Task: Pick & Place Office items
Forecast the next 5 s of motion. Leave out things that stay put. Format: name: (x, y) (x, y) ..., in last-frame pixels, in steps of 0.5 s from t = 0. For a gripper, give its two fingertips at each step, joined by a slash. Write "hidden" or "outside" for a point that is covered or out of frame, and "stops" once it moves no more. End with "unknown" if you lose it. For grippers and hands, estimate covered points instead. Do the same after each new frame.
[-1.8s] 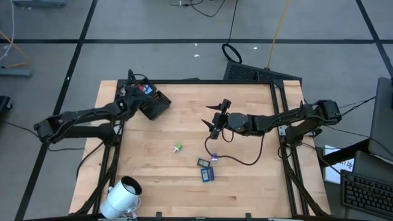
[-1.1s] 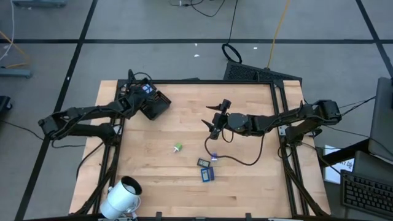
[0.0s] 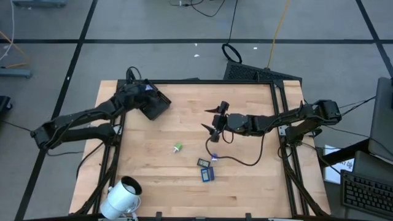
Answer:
purple and white charger: (214, 157) (214, 157) (214, 157) (214, 157) (214, 157) (214, 157) (214, 156) (214, 157) (213, 156) (212, 154) (211, 148)
robot's left gripper: (154, 91)/(158, 93) (167, 110)/(169, 118) (167, 123)/(166, 135) (167, 122)/(167, 133) (166, 121)/(166, 132) (166, 121)/(166, 132) (166, 121)/(166, 132) (166, 121)/(166, 132) (166, 121)/(166, 132) (166, 121)/(166, 132) (166, 116)/(167, 125)
robot's right gripper: (201, 123)/(205, 111) (201, 143)/(202, 130) (211, 165)/(210, 152) (217, 162)/(217, 150) (215, 163)/(215, 151) (214, 163)/(214, 151) (213, 161)/(213, 152) (213, 160)/(213, 153) (213, 159)/(213, 153) (213, 157)/(212, 151) (213, 151)/(212, 143)

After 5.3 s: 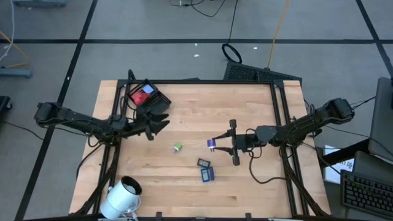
purple and white charger: (211, 144) (211, 141) (211, 141) (211, 139) (211, 140) (210, 138) (210, 138) (210, 137) (211, 136) (211, 134) (211, 140)
robot's left gripper: (169, 115)/(170, 121) (187, 123)/(189, 127) (209, 138)/(209, 143) (209, 132)/(211, 136) (209, 133)/(211, 137) (211, 131)/(212, 140) (210, 133)/(212, 140) (211, 135)/(212, 141) (211, 133)/(212, 137) stops
robot's right gripper: (213, 147)/(213, 139) (213, 145)/(213, 137) (213, 144)/(213, 137) (212, 142)/(213, 135) (212, 142)/(212, 135) (211, 142)/(212, 134) (211, 141)/(212, 134) (211, 141)/(212, 134) (211, 141)/(212, 133) (211, 141)/(212, 133) (215, 136)/(217, 128)

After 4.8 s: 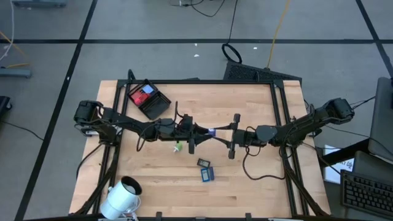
purple and white charger: (212, 133) (209, 150) (201, 165) (189, 146) (177, 126) (165, 108) (153, 94) (153, 90) (140, 93) (131, 95) (130, 95)
robot's left gripper: (211, 131)/(212, 135) (210, 149)/(209, 155) (200, 164)/(200, 169) (200, 163)/(200, 168) (192, 140)/(192, 145) (153, 103)/(156, 105) (146, 92)/(150, 94) (157, 92)/(160, 95) (137, 93)/(141, 94) (131, 99)/(135, 98) (130, 96)/(134, 96)
robot's right gripper: (212, 137)/(214, 129) (221, 139)/(222, 131) stops

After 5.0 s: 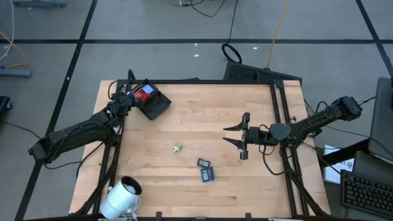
robot's left gripper: (130, 96)/(134, 96) (128, 97)/(134, 95) (134, 99)/(143, 99) (157, 108)/(161, 112) (162, 119)/(166, 123) (170, 133)/(169, 141) (177, 142)/(179, 151) stops

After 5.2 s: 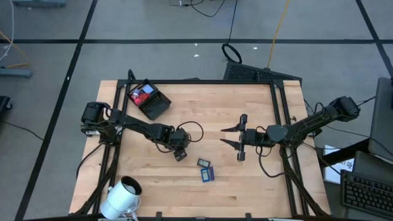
robot's left gripper: (177, 142)/(182, 150) (177, 142)/(182, 150) (177, 142)/(182, 150) (177, 142)/(182, 150) (178, 143)/(181, 149) (178, 143)/(181, 148) (178, 144)/(181, 149) (178, 144)/(181, 148) (178, 144)/(181, 148) (178, 144)/(181, 148) (184, 137)/(186, 142)

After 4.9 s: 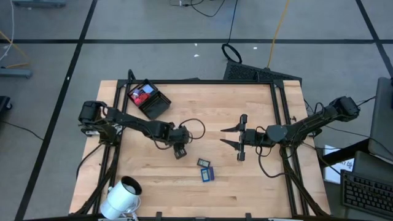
green and white charger: hidden hidden (168, 122) (157, 102) (146, 92) hidden hidden hidden (158, 107) hidden hidden
robot's left gripper: (182, 140)/(183, 145) (180, 125)/(182, 130) (170, 119)/(172, 123) (158, 99)/(162, 101) (146, 90)/(151, 91) (138, 86)/(143, 86) (143, 91)/(148, 90) (144, 89)/(149, 89) (149, 90)/(151, 90) (163, 98)/(164, 99) (158, 98)/(165, 103)

